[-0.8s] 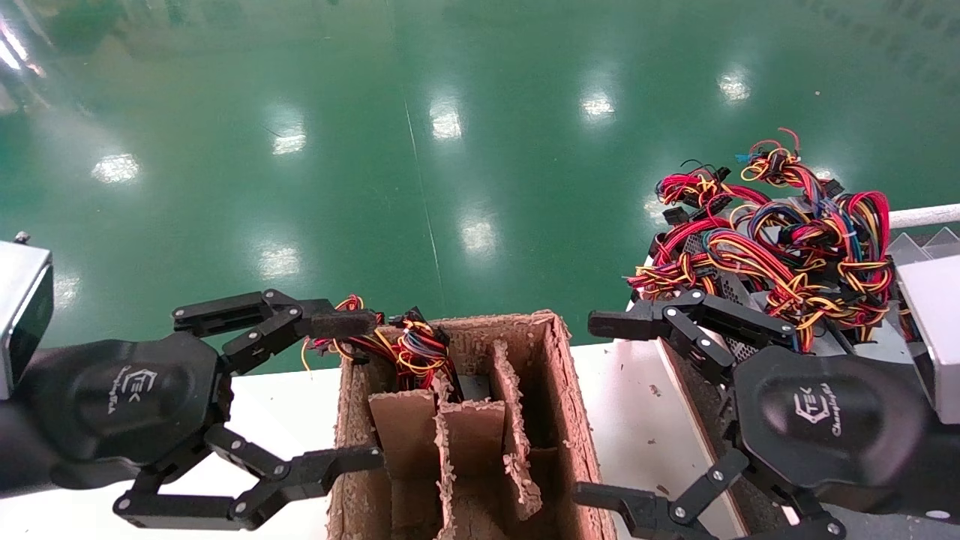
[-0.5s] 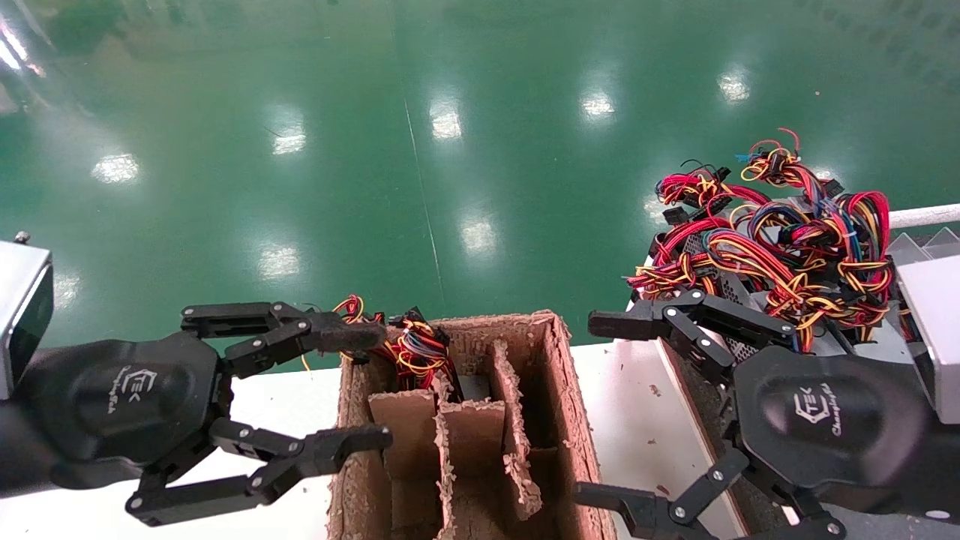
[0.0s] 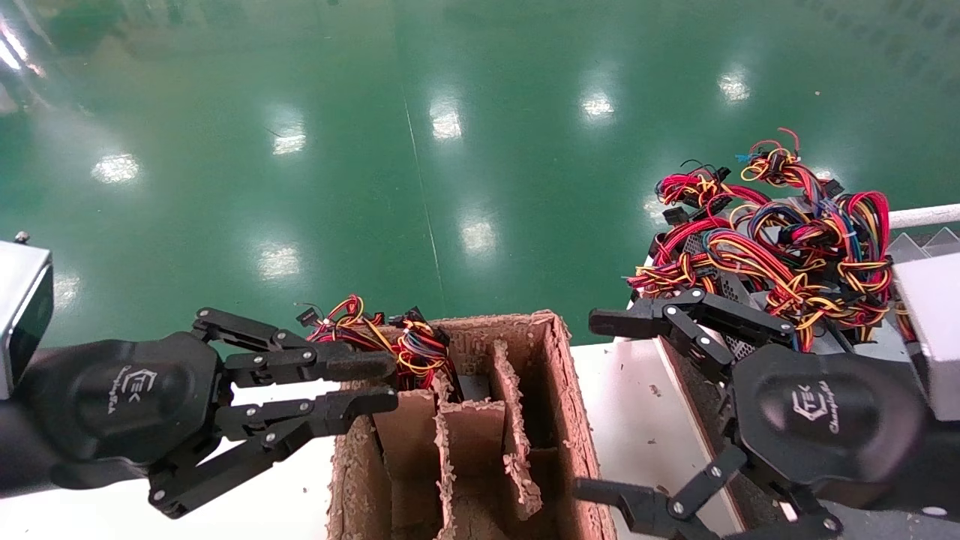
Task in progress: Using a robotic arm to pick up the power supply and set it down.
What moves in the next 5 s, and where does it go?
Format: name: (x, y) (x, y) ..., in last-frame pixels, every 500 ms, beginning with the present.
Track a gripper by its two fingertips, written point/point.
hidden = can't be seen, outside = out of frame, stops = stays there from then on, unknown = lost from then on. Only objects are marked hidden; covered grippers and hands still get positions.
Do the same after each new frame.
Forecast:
grey power supply with coloured cables: (462, 397) (462, 397) (462, 397) (462, 397) (461, 397) (460, 397) (469, 364) (537, 227) (738, 140) (949, 158) (940, 310)
robot's left gripper: (377, 352)/(376, 309) (379, 335)/(379, 325) (378, 339)/(378, 321) (373, 364)/(373, 299) (357, 399)/(358, 274) (346, 414)/(350, 265) stops
robot's right gripper: (582, 491)/(587, 364) (536, 436)/(554, 349) (477, 407)/(500, 341) (434, 397)/(454, 345) (419, 377)/(429, 350) (420, 364)/(423, 356) (436, 299)/(438, 293) (552, 81)/(556, 75) outside outside outside

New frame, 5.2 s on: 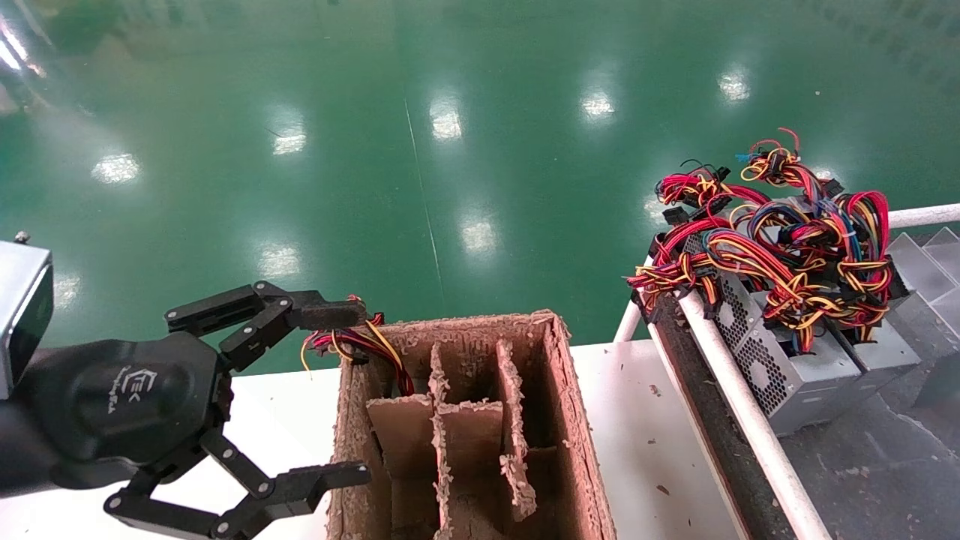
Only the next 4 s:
grey power supply with coloured cables: (936, 370) (921, 441) (934, 291) (924, 381) (922, 361) (921, 340) (923, 317) stops
robot's right gripper: outside outside outside outside outside outside outside (958, 224)/outside (885, 212)/(933, 167)

